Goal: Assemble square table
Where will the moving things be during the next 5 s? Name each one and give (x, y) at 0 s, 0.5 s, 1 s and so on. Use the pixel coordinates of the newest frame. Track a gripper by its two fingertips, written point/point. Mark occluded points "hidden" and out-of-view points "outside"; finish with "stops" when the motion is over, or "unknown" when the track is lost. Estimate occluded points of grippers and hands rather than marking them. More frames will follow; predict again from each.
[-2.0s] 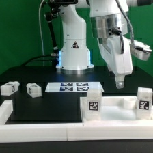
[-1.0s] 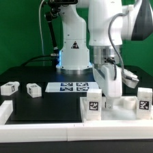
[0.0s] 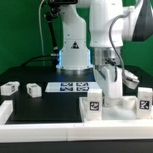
white square tabletop: (115, 113) (107, 111) (100, 109) (95, 108) (93, 105) (95, 103) (93, 102) (91, 102) (96, 101) (113, 105) (113, 106)
gripper: (107, 104)/(107, 104) (107, 104)/(107, 104) (82, 101)/(83, 101) (77, 102)/(78, 102) (67, 102)/(68, 102) (65, 103)/(67, 103) (69, 104)/(70, 104) (74, 107)/(76, 107) (84, 108)/(85, 108) (114, 113)/(113, 113) (113, 113)/(112, 113)

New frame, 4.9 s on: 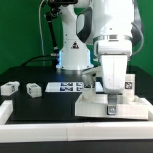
white square tabletop: (112, 105) (116, 108) (115, 111) (115, 112) stops
gripper: (113, 113)/(112, 113) (119, 117)/(118, 117) (121, 118)/(120, 118) (123, 120)/(118, 116) (122, 121)/(118, 116) (102, 85)/(105, 85) (95, 85)/(104, 85) (48, 70)/(67, 71) (49, 74)/(67, 73) (37, 77)/(56, 75) (32, 78)/(52, 76)

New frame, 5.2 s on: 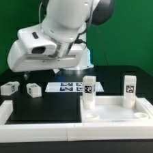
white table leg: (34, 90) (34, 90) (34, 90) (34, 90) (34, 90) (33, 90) (33, 90) (33, 90) (34, 84) (37, 67) (54, 55)
gripper: (29, 78)/(49, 76) (28, 79)/(48, 76) (22, 80)/(42, 77) (23, 84)/(42, 82) (27, 89)/(46, 86) (24, 90)/(43, 87) (28, 90)/(38, 88) (29, 90)/(37, 88) (33, 82)/(42, 81) (34, 56)/(44, 55) (46, 50)/(56, 50)

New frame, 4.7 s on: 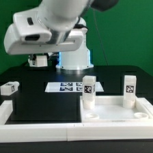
white table leg: (38, 61) (65, 51) (87, 46) (116, 51) (130, 55) (122, 66) (131, 82) (120, 80) (131, 79) (136, 86) (140, 93)
gripper: (34, 58)/(44, 58) (63, 39)/(74, 39) (78, 37)/(89, 39) (113, 47)/(124, 48) (124, 45)/(136, 45) (111, 56)/(122, 57) (128, 73)/(139, 72) (122, 73)/(132, 72) (119, 67)/(131, 65) (131, 78)/(142, 76) (133, 85)/(144, 84)

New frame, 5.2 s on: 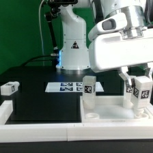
white table leg: (142, 95) (142, 99) (143, 102) stops
gripper: (134, 86)/(146, 84) (136, 92)/(147, 90) (135, 93)/(146, 91) (128, 95)/(152, 91) (128, 95)/(152, 91) (131, 92)/outside (137, 92)/outside (131, 91)/outside (129, 97)/outside (135, 100)/outside (137, 98)/(151, 98)

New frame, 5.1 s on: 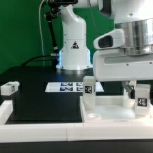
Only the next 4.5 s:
gripper: (136, 98)/(150, 98) (143, 97)/(151, 99) (136, 96)/outside (133, 98)/outside (139, 98)/outside (140, 97)/(152, 98) (143, 97)/(152, 99) (135, 98)/outside (133, 101)/outside (138, 100)/outside

